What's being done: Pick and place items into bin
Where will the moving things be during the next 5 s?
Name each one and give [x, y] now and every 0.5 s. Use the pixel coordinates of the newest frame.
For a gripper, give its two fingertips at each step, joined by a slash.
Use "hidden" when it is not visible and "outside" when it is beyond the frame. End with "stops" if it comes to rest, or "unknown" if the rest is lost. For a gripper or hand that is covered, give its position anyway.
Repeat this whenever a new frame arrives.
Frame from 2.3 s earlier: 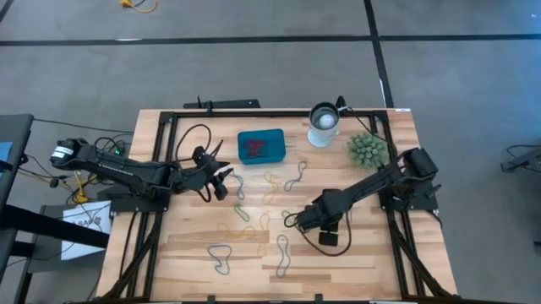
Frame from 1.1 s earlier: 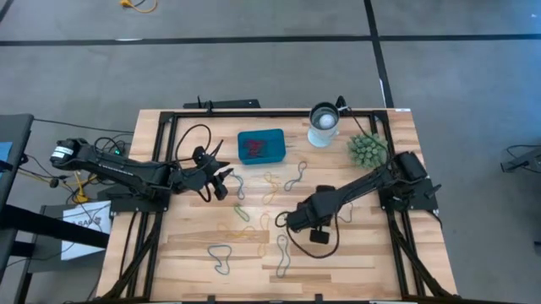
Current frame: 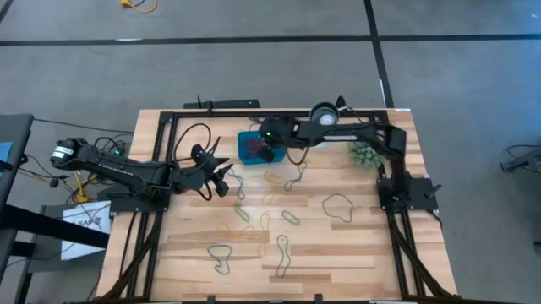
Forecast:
yellow rubber band: [270, 187] [270, 187] [270, 187] [270, 187] [270, 187] [270, 187] [267, 184] [260, 164] [257, 151] [260, 149] [262, 148]
robot's left gripper: [230, 159]/[233, 163] [229, 159]/[232, 164] [230, 162]/[233, 167] [243, 179]/[245, 183] [267, 193]/[269, 198] [274, 189]/[275, 193] [269, 190]/[269, 191] [257, 149]/[257, 150] [262, 144]/[262, 144] [262, 147]/[262, 147] [263, 149]/[263, 150]
robot's right gripper: [266, 136]/[266, 136] [267, 145]/[268, 144] [266, 142]/[268, 138] [286, 160]/[288, 155] [303, 176]/[304, 170] [302, 182]/[303, 176] [299, 173]/[301, 168] [298, 160]/[300, 155] [298, 154]/[300, 149] [297, 154]/[300, 149] [290, 152]/[293, 147]

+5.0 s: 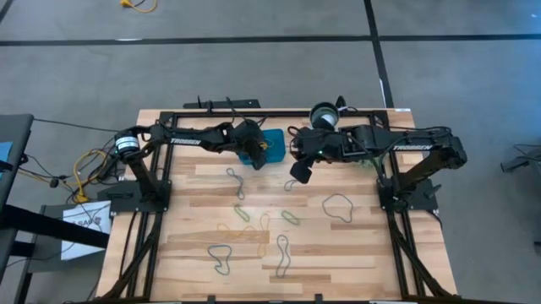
robot's left gripper: [263, 149]/[263, 150] [263, 150]/[265, 153] [267, 148]/[270, 155] [265, 183]/[265, 190] [248, 175]/[250, 183] [218, 167]/[222, 175] [221, 188]/[224, 196] [224, 196]/[228, 204] [236, 221]/[237, 229] [241, 229]/[242, 237] [240, 230]/[240, 232]
robot's right gripper: [290, 152]/[293, 147] [285, 149]/[288, 144] [285, 149]/[288, 144] [285, 149]/[288, 144] [285, 149]/[287, 144] [284, 149]/[287, 144] [282, 148]/[285, 143] [282, 148]/[285, 143] [282, 148]/[285, 143] [277, 144]/[279, 139] [277, 140]/[280, 136]

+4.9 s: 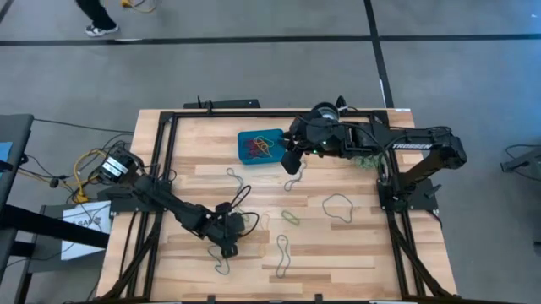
yellow rubber band: [237, 231] [241, 226] [245, 221] [247, 219] [247, 219] [247, 219] [250, 217] [254, 196] [260, 147] [265, 141] [270, 146]
robot's left gripper: [240, 230]/[240, 235] [245, 229]/[245, 229] [250, 178]/[250, 178] [255, 177]/[255, 177] [241, 169]/[241, 169] [237, 169]/[237, 169] [236, 169]/[236, 169] [236, 169]/[236, 169] [235, 168]/[235, 168] [234, 168]/[234, 168] [231, 165]/[231, 165]
robot's right gripper: [277, 141]/[280, 136] [277, 141]/[280, 135] [295, 152]/[298, 147] [289, 195]/[290, 190] [269, 213]/[270, 208] [257, 221]/[258, 216] [258, 213]/[258, 212] [257, 205]/[257, 205] [271, 140]/[271, 140] [271, 137]/[271, 137] [272, 139]/[274, 134]

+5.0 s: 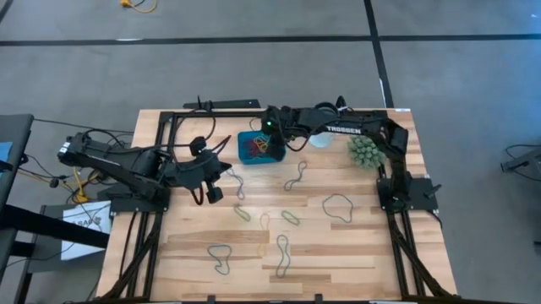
robot's left gripper: [231, 165]/[231, 165] [206, 151]/[206, 151] [219, 188]/[219, 188] [247, 205]/[247, 207] [265, 209]/[265, 217] stops
robot's right gripper: [272, 139]/[274, 134] [274, 144]/[275, 139] [285, 181]/[285, 176] [286, 205]/[285, 199] stops

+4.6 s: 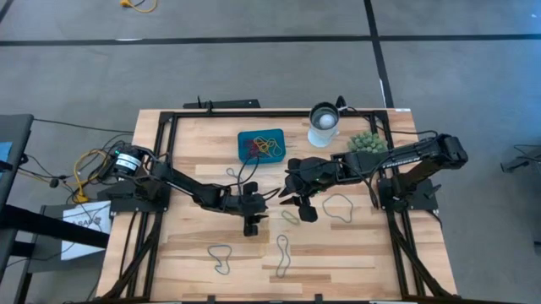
yellow rubber band: [264, 234] [264, 234] [264, 234] [264, 234] [264, 234] [263, 233] [262, 224] [261, 195] [264, 149] stops
robot's left gripper: [268, 209]/[268, 216] [264, 207]/[265, 214] [265, 207]/[265, 214] [265, 206]/[265, 213] [263, 211]/[264, 218] [262, 211]/[262, 212] [267, 209]/[267, 209] [262, 164]/[262, 164] [260, 133]/[260, 133] [260, 129]/[260, 129] [259, 138]/[260, 142]
robot's right gripper: [280, 203]/[279, 198] [282, 203]/[282, 198] [281, 203]/[281, 198] [281, 203]/[281, 198] [270, 199]/[270, 194] [275, 197]/[275, 192] [277, 198]/[277, 193] [287, 208]/[287, 203] [297, 218]/[298, 212] [296, 216]/[297, 210] [294, 202]/[295, 196]

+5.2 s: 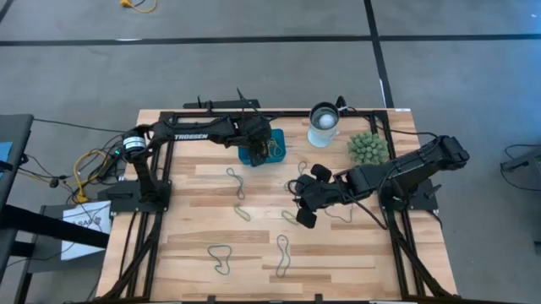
grey rubber band: [338, 208] [338, 208] [338, 208] [338, 208] [338, 208] [338, 208] [337, 208] hidden [298, 168] hidden hidden
robot's left gripper: [259, 139]/[261, 146] [254, 131]/[256, 137] [226, 136]/[230, 143] [234, 160]/[236, 166] stops
robot's right gripper: [293, 199]/[295, 194] [297, 193]/[299, 188] [313, 193]/[315, 189] [326, 206]/[329, 203] [323, 209]/[325, 206] [322, 210]/[325, 207] [322, 210]/[323, 209] [299, 193]/[299, 193] [276, 142]/[276, 142] [273, 138]/[273, 138] [275, 143]/[277, 141]

